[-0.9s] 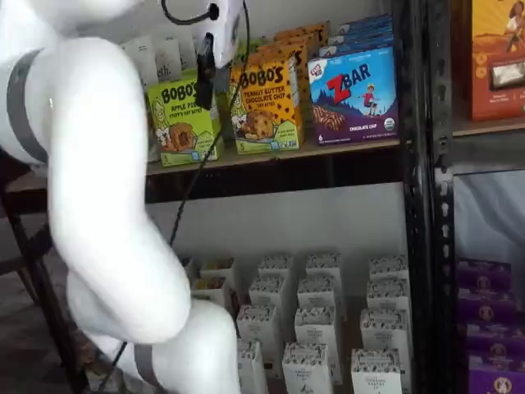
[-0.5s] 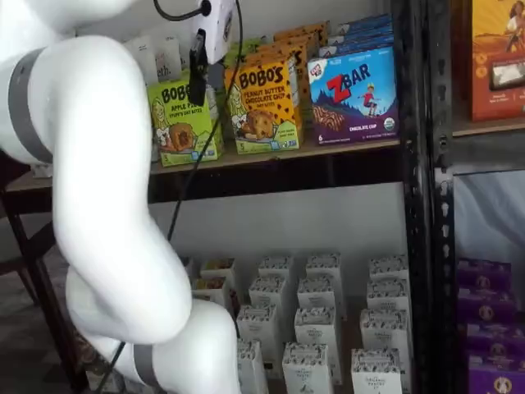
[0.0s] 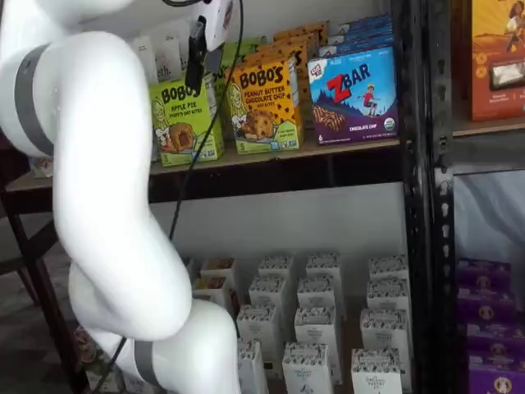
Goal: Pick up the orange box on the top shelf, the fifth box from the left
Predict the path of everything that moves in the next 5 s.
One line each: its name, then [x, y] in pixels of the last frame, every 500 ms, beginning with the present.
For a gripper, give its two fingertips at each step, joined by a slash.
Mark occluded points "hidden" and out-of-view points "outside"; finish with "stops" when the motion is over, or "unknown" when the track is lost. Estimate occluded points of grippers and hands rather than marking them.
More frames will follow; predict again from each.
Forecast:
gripper: [195, 85]/[213, 69] [209, 71]/[227, 44] [229, 75]/[244, 44] [240, 76]/[254, 46] [245, 80]/[258, 54] [246, 77]/[258, 54] [248, 84]/[259, 64] [247, 95]/[258, 76] [246, 102]/[257, 84] [246, 103]/[257, 86] [248, 102]/[256, 90]

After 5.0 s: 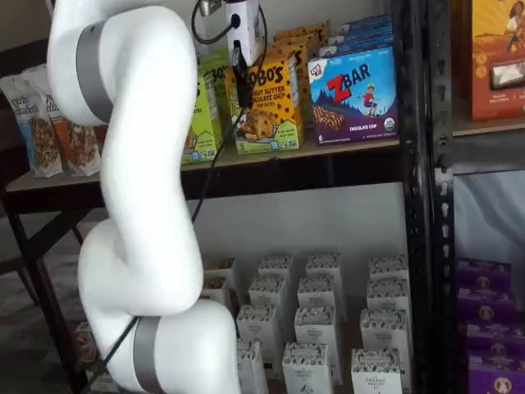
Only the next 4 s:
orange Bobo's peanut butter chocolate chip box: [264, 105] [264, 105] [264, 105] [264, 105] [263, 105] [262, 106] [260, 106] [253, 105] [245, 104]
gripper: [248, 102]/[256, 90] [248, 102]/[256, 90] [246, 101]/[254, 89] [246, 101]/[254, 88] [246, 100]/[252, 92] [247, 99]/[252, 91] [244, 98]/[250, 90] [237, 94]/[243, 86] [228, 91]/[235, 84]

